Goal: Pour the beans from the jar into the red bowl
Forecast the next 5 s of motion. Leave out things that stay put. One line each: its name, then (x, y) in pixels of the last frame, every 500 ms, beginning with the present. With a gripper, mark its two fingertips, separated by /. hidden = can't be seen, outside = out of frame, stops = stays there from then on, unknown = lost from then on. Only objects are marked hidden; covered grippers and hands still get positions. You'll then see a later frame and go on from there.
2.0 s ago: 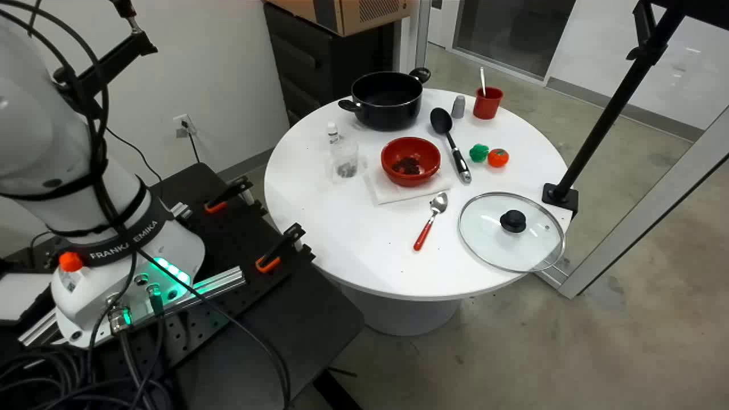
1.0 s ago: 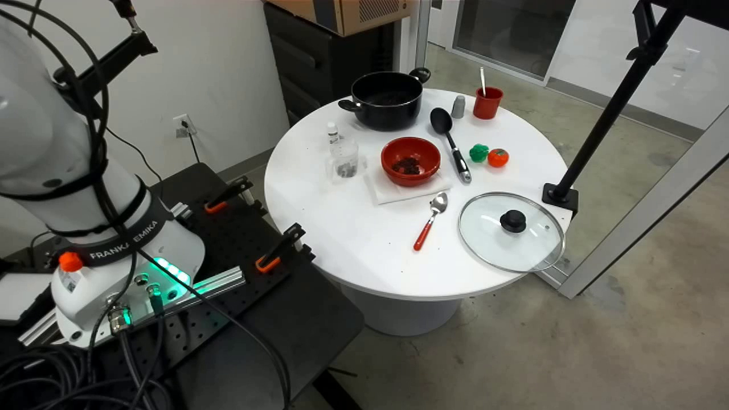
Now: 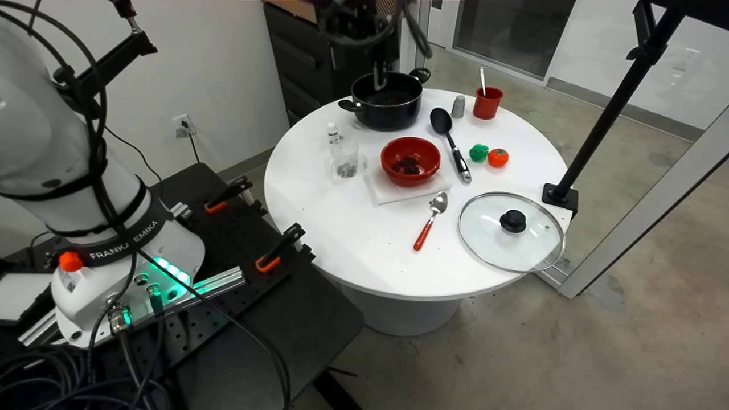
gripper: (382, 87)/(344, 70) (371, 142)/(337, 127) (358, 168)/(327, 157) (345, 174)/(317, 163) (348, 176)/(319, 164) (353, 179)/(325, 167) (351, 169)/(323, 159) (348, 161)/(322, 152) (350, 172)/(325, 163) (346, 174)/(322, 166) (342, 174)/(328, 169)

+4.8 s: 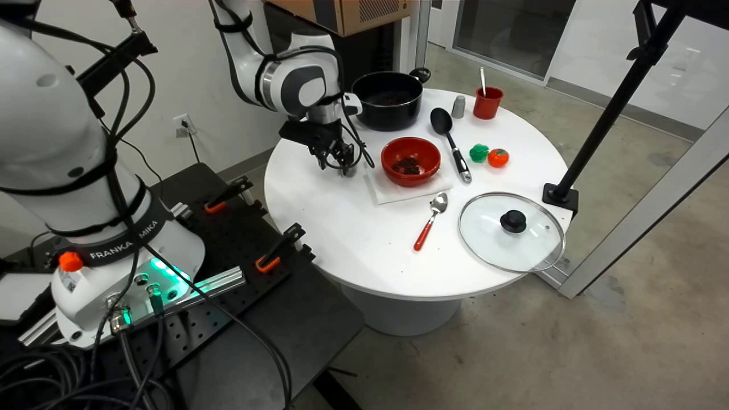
clear plastic jar: (344, 159) (353, 153) (361, 146) (368, 136) (368, 124) (375, 127) (380, 129) (375, 128) (358, 124) (366, 118) (379, 111)
gripper: (344, 174)/(325, 168) (339, 174)/(332, 172) (341, 172)/(334, 169) (359, 147)/(353, 143) (347, 131)/(342, 126) (362, 130)/(359, 123) (359, 128)/(357, 120) (359, 128)/(357, 120) (343, 121)/(343, 112) (367, 99)/(369, 90) (377, 87)/(381, 80)

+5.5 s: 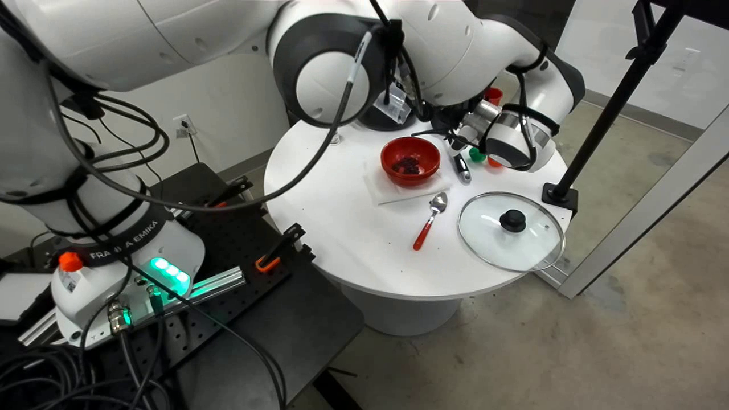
clear plastic jar: (393, 105) hidden hidden hidden (366, 93) (357, 111) (357, 141) (363, 156) (364, 151) (355, 146) (344, 150)
gripper: (393, 84)/(398, 79) (401, 73)/(406, 69) (401, 61)/(406, 58) (394, 57)/(398, 53) (369, 62)/(372, 59) (352, 88)/(352, 84) (349, 122)/(347, 119) (351, 146)/(347, 143) (351, 149)/(346, 146) (345, 151)/(339, 148) (336, 157)/(325, 153)

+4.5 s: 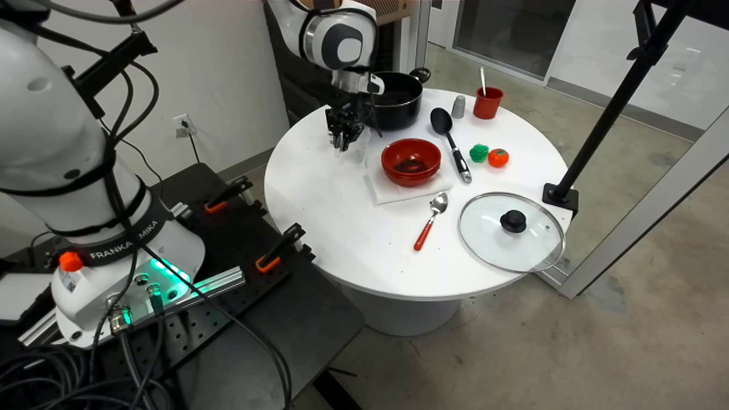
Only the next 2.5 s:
clear plastic jar: (354, 146) (343, 150) (336, 153) stops
gripper: (344, 152)/(338, 148) (335, 157)/(324, 152) (336, 156)/(310, 144) (342, 148)/(316, 133) (367, 113)/(341, 99) (381, 95)/(354, 82)

